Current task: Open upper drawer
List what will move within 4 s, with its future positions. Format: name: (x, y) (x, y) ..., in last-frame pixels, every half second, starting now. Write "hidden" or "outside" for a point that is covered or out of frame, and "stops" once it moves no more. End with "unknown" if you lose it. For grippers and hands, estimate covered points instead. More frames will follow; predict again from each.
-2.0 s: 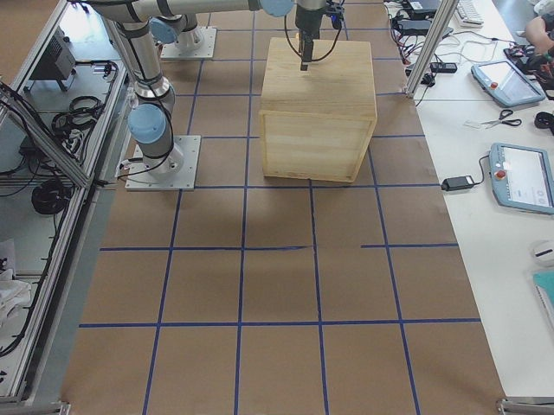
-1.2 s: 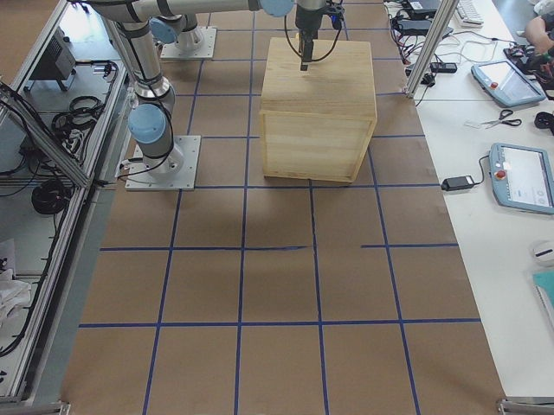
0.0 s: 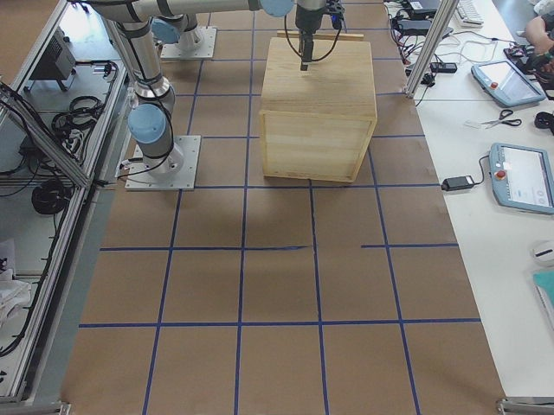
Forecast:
wooden upper drawer: (319, 67) (320, 60) (320, 53) (320, 48) stops

